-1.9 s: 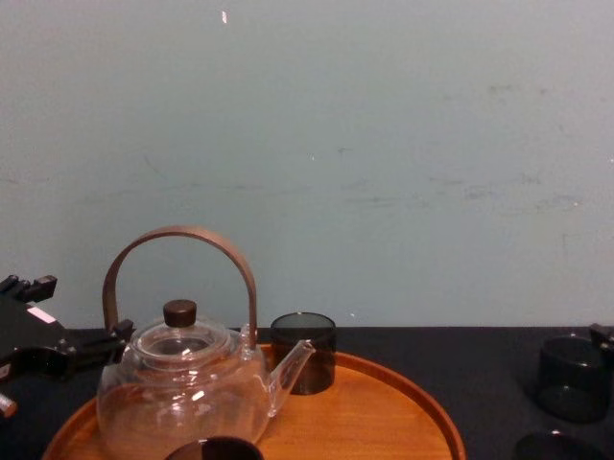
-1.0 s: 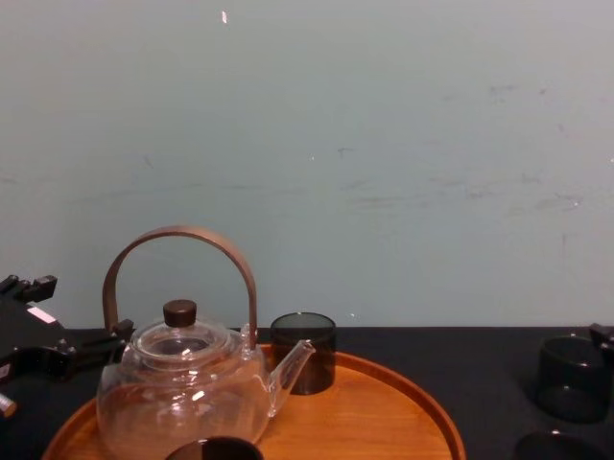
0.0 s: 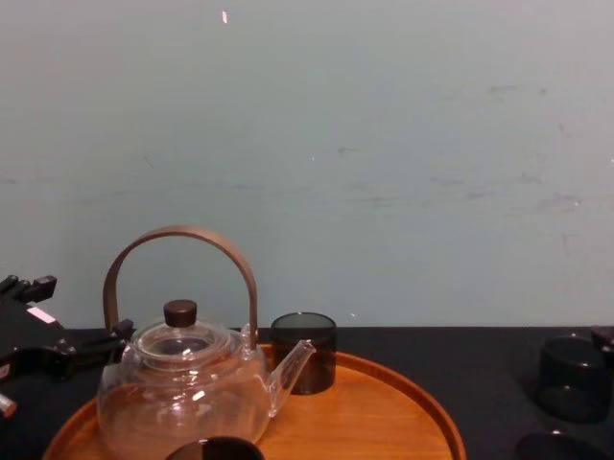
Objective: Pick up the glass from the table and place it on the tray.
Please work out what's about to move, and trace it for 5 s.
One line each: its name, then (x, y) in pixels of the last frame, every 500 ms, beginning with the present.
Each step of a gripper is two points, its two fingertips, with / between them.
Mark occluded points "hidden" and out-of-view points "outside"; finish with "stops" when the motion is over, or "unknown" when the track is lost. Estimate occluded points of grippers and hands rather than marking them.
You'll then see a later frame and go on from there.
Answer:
dark tinted glass: (561, 452) (561, 452) (561, 452) (561, 452) (561, 452) (561, 452) (561, 452) (561, 452) (557, 451) (546, 450) (546, 450)
right gripper: (596, 336)/(612, 311) (582, 383)/(612, 354) (569, 430)/(612, 396) outside outside outside outside outside (518, 458)/(578, 454) (501, 458)/(557, 448) (501, 458)/(556, 449)

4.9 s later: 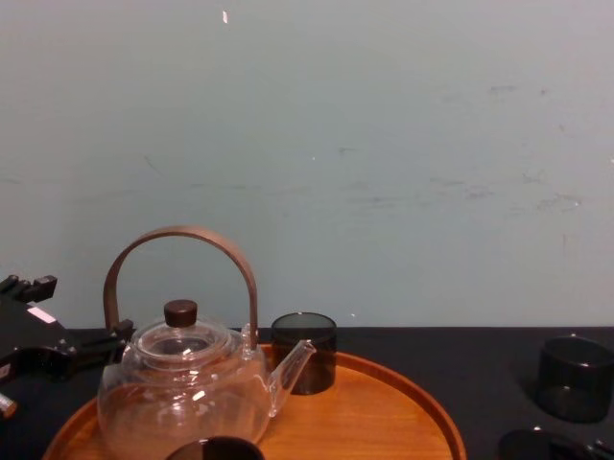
dark tinted glass: (546, 450) (546, 450) (548, 450) (534, 442) (520, 433) (461, 429) (402, 425) (358, 428) (339, 439) (328, 445) (327, 448)
right gripper: (501, 458)/(556, 448) (503, 458)/(556, 449) (505, 458)/(558, 450) (490, 457)/(545, 430) (475, 454)/(531, 409) (415, 452)/(473, 403) (355, 451)/(414, 397) (311, 454)/(371, 401) (293, 458)/(351, 421) (284, 458)/(341, 433) (283, 458)/(340, 440)

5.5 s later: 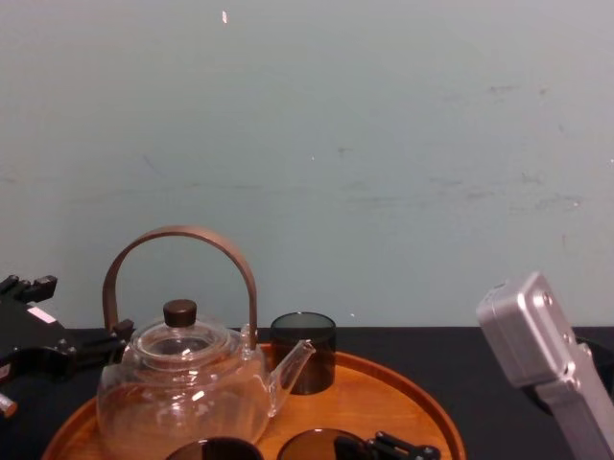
right gripper: (282, 458)/(340, 448) (284, 458)/(344, 445) (300, 458)/(360, 452) (369, 458)/(432, 458) (513, 458)/(580, 458) outside outside (599, 416)/(612, 382) (588, 386)/(612, 356) (573, 373)/(612, 345) (551, 370)/(608, 350)

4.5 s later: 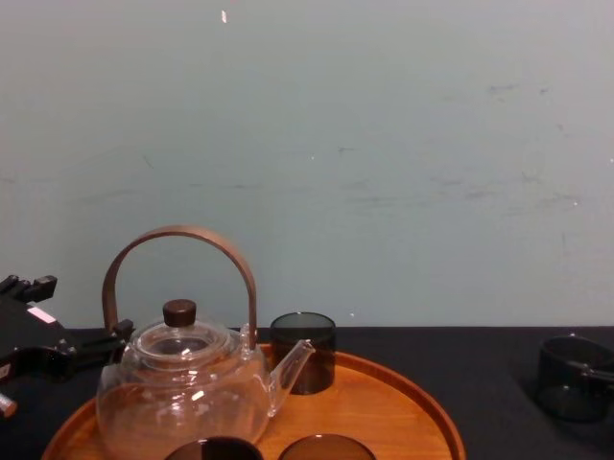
dark tinted glass: (575, 379) (575, 379) (573, 378) (571, 377) (570, 377) (570, 377) (569, 377) (559, 364) (497, 333) (430, 346) (386, 363)
right gripper: (573, 373)/(612, 345) (551, 370)/(608, 350) (547, 368)/(602, 349) (542, 366)/(596, 348) (539, 365)/(591, 347) (539, 365)/(591, 347) (538, 365)/(590, 347) (529, 353)/(581, 335) (464, 325)/(518, 300) (398, 338)/(452, 311) (354, 355)/(407, 326)

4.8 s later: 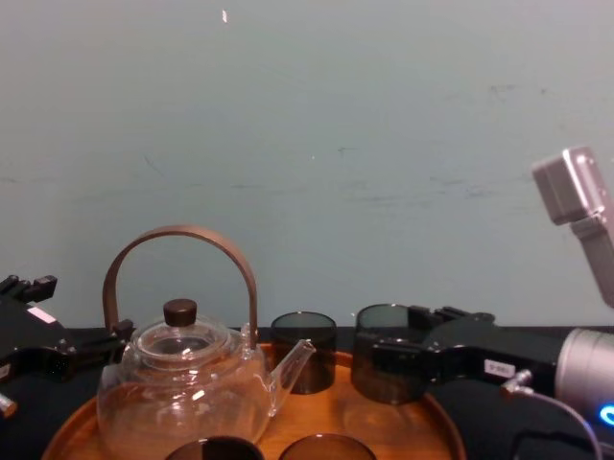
dark tinted glass: (390, 354) (378, 376) (371, 395) (369, 406) stops
right gripper: (359, 346)/(413, 317) (346, 369)/(399, 339) (337, 387)/(389, 358) (335, 397)/(388, 370) (336, 402)/(391, 373) (338, 407)/(394, 377) (357, 420)/(410, 380) (387, 435)/(445, 395) (448, 423)/(505, 386) (510, 373)/(571, 346) (535, 362)/(599, 336)

